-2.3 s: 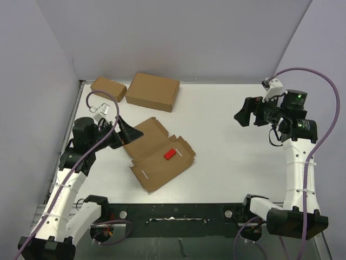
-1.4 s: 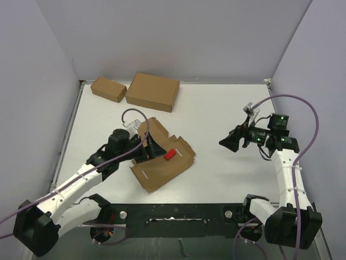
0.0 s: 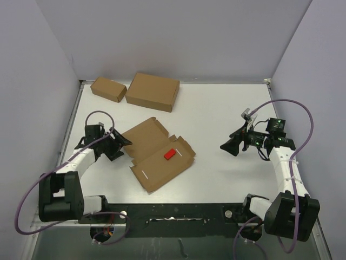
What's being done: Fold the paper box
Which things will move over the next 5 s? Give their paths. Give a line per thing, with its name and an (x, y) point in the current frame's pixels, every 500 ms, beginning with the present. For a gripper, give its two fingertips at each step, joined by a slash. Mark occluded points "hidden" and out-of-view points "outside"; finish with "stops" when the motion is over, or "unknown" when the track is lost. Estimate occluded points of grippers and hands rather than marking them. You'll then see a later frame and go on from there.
unfolded brown cardboard box: (157, 155) (157, 154) (159, 145) (166, 126) (170, 109) (170, 107) (174, 126) (180, 137) (186, 146) (191, 148) (195, 146)
small red block: (170, 154) (170, 154) (173, 148) (183, 147) (192, 150) (192, 150) hidden hidden hidden hidden hidden
robot's left gripper: (124, 153)/(131, 143) (127, 150)/(130, 147) (130, 140)/(131, 139) (143, 114)/(144, 114) (147, 94)/(147, 94) (147, 96)/(147, 96) (148, 112)/(148, 112) (153, 132)/(153, 132) (160, 136)/(161, 136) (166, 138)/(166, 138) (168, 138)/(168, 138)
robot's right gripper: (221, 146)/(230, 136) (221, 146)/(230, 136) (221, 146)/(230, 136) (221, 146)/(230, 136) (221, 146)/(230, 136) (220, 147)/(228, 136) (219, 150)/(225, 136) (219, 153)/(223, 136) (213, 140)/(217, 129) (209, 132)/(213, 127) (209, 130)/(210, 129)

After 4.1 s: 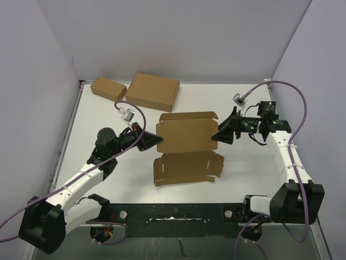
unfolded brown cardboard box: (188, 148) (192, 147) (196, 146) (200, 143) (201, 142) stops
robot's left gripper: (163, 138)/(163, 138) (166, 137)/(166, 137) (168, 137)/(168, 138) (164, 138)/(166, 139) (160, 143)/(161, 144) (164, 153)/(164, 153) (169, 151)/(169, 151) (175, 150)/(176, 150) (181, 147)/(182, 147) (183, 143)/(184, 143) (176, 144)/(178, 145)
robot's right gripper: (212, 138)/(215, 129) (209, 131)/(212, 127) (210, 130)/(210, 129) (217, 128)/(217, 127) (219, 126)/(219, 126) stops

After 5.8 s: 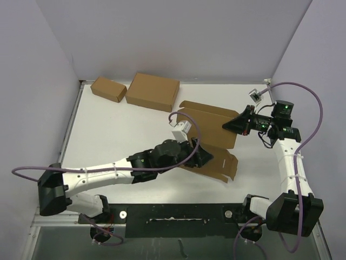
robot's left gripper: (204, 154)/(212, 155) (219, 156)/(230, 155) (222, 159)/(234, 158) (216, 159)/(225, 159) (212, 157)/(218, 157) (211, 151)/(217, 151) (200, 154)/(210, 158) (161, 150)/(169, 154) (158, 166)/(165, 167) (163, 167)/(170, 169) (169, 164)/(176, 166)

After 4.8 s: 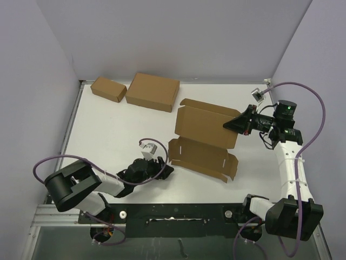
robot's left gripper: (166, 166)/(173, 168) (170, 163)/(177, 165) (175, 163)/(179, 164) (175, 165)/(178, 166) (174, 167)/(176, 167) (175, 169)/(176, 169) (174, 171)/(178, 172) (174, 172)/(178, 172) (181, 168)/(184, 169) (186, 170)/(190, 171) (181, 165)/(187, 167)

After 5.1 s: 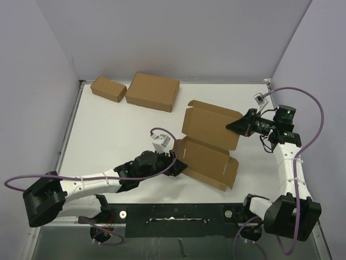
unfolded brown cardboard box: (209, 145) (209, 143) (209, 144) (209, 144) (209, 143) (208, 143) (208, 142) (208, 143) (208, 143) (209, 140) (210, 131)
robot's left gripper: (180, 163)/(187, 165) (211, 175)/(222, 182) (210, 178)/(226, 185) (214, 182)/(230, 190) (208, 182)/(219, 187) (203, 182)/(214, 186) (203, 179)/(214, 183) (203, 178)/(210, 180) (200, 178)/(206, 180) (183, 176)/(197, 183) (149, 151)/(163, 157)
robot's right gripper: (227, 126)/(227, 126) (227, 125)/(228, 124) (227, 125)/(228, 125) (227, 125)/(228, 125) (227, 126)/(228, 125) (227, 126)/(228, 125) (227, 126)/(228, 125) (227, 126)/(228, 125) (227, 126)/(227, 126) (227, 127)/(228, 126) (230, 119)/(230, 119)

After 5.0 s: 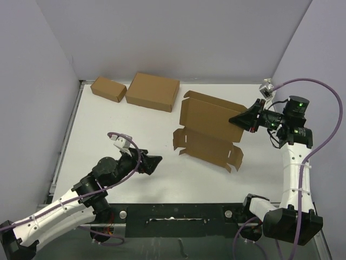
unfolded brown cardboard box: (210, 131) (208, 135) (208, 140) (206, 139) (204, 143) (204, 138) (205, 128) (206, 125) (203, 136) (203, 134) (207, 126)
robot's left gripper: (148, 151)/(162, 157) (153, 150)/(163, 154) (159, 151)/(166, 155) (179, 158)/(186, 157) (189, 147)/(198, 139) (183, 140)/(191, 132) (185, 133)/(188, 130) (187, 128)/(188, 127) (199, 149)/(204, 140) (207, 146)/(212, 138) (210, 141)/(211, 140)
robot's right gripper: (230, 119)/(230, 118) (229, 122)/(229, 122) (227, 127)/(227, 126) (226, 124)/(227, 124) (225, 126)/(225, 126) stops

